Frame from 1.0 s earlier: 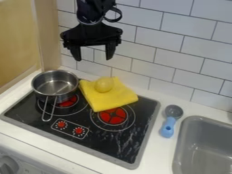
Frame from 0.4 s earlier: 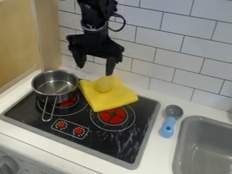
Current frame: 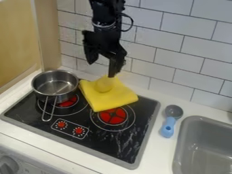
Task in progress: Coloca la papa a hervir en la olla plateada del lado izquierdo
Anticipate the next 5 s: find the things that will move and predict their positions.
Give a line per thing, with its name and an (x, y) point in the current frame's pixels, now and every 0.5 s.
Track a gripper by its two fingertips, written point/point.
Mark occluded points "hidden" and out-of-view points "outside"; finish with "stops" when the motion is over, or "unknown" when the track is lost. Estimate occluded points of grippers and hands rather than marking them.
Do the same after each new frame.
yellow potato: (104, 85) (104, 85) (104, 85) (103, 84) (103, 84) (102, 84) (100, 85) (93, 55) (69, 47) (60, 61) (55, 72)
black robot gripper: (90, 64)/(111, 77) (92, 68)/(109, 83) (100, 77)/(114, 90) (93, 77)/(107, 89) (93, 80)/(106, 91) (94, 84)/(105, 93) (93, 85)/(103, 94) (85, 56)/(98, 66) (62, 49)/(76, 58) (52, 65)/(68, 71) (46, 75)/(63, 81)

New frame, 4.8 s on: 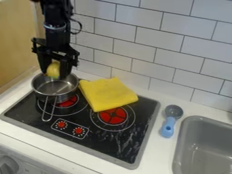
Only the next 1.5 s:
yellow potato: (55, 70) (56, 75) (59, 83) (63, 86)
black robot gripper: (46, 74)/(62, 79) (46, 77)/(63, 83) (43, 77)/(65, 85) (43, 75)/(67, 82)

